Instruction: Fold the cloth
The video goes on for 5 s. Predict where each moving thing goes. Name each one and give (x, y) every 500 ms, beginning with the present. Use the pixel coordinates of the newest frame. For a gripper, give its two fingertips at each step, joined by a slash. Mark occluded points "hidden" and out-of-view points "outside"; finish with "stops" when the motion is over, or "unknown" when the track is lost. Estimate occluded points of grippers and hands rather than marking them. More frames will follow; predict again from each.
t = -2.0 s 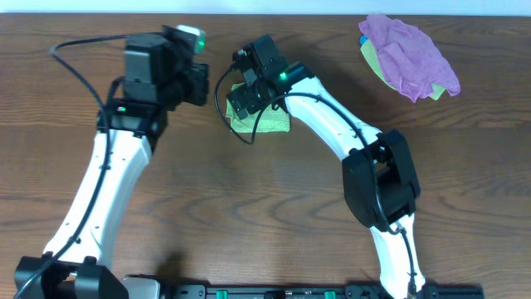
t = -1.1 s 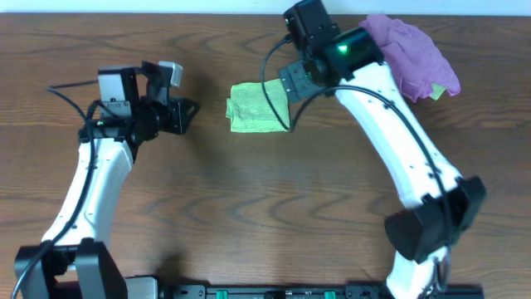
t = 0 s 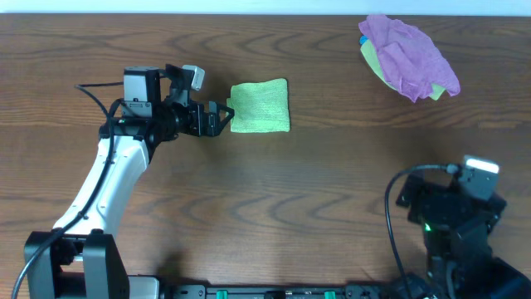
folded green cloth: (260, 106) (260, 106) (260, 106) (260, 106) (260, 106) (260, 106) (260, 106) (260, 106) (262, 106) (251, 96) (238, 84)
robot's left gripper: (205, 106)/(234, 113) (199, 107)/(230, 112) (201, 117)/(230, 119) (200, 109)/(224, 105) (211, 120)/(231, 112) (217, 124)/(234, 114) (228, 123)/(244, 114) (232, 120)/(248, 111) (243, 121)/(250, 117) (245, 116)/(245, 116) (223, 93)/(223, 92)
robot's right gripper: (411, 165)/(468, 181) (405, 144)/(457, 163) (401, 144)/(452, 161) stops

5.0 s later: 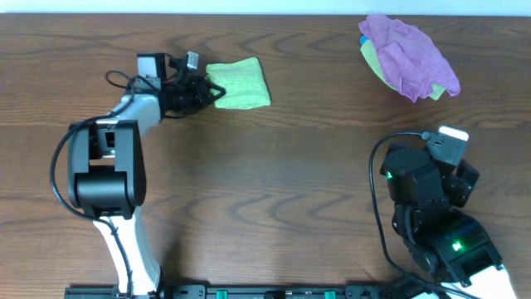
folded green cloth: (238, 84) (217, 86) (182, 82) (165, 74) (163, 71) stops
robot's left gripper: (223, 93)/(223, 92) (196, 89)/(197, 88) (168, 90)/(168, 90) (146, 80)/(146, 80) (141, 68)/(141, 68) (142, 76)/(143, 76) (142, 78)/(142, 78) (126, 76)/(154, 75) (96, 46)/(128, 43) (121, 34)/(148, 29) (142, 3)/(176, 16)

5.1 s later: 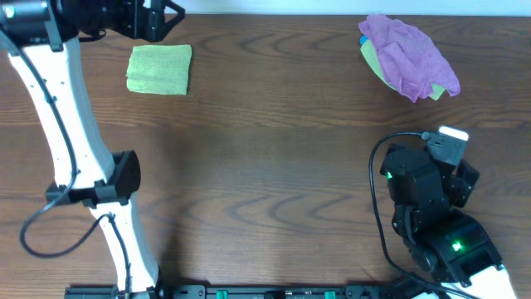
robot's left gripper: outside/(183, 16) outside/(183, 14) outside/(176, 10) outside/(150, 2) (82, 28)/(143, 42) (68, 102)/(133, 114) (74, 179)/(138, 188) (95, 205)/(152, 212) (107, 202)/(158, 209) (102, 207)/(152, 210) (111, 209)/(157, 212)

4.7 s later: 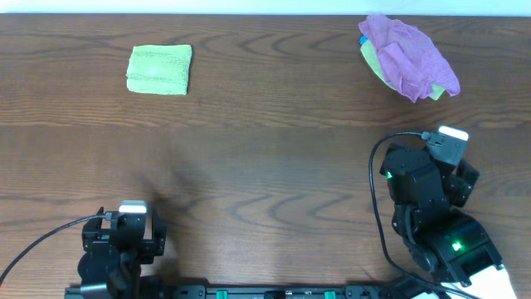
robot's left gripper: (106, 208)/(154, 210) (115, 210)/(159, 213) (121, 212)/(163, 216) stops
robot's right gripper: (400, 144)/(452, 161) (400, 144)/(452, 161) (400, 144)/(452, 161) (400, 144)/(452, 161) (400, 144)/(452, 161) (400, 144)/(452, 161) (439, 163)/(490, 192) (442, 193)/(485, 223) (417, 188)/(456, 212) (412, 190)/(451, 214) (412, 190)/(451, 214)

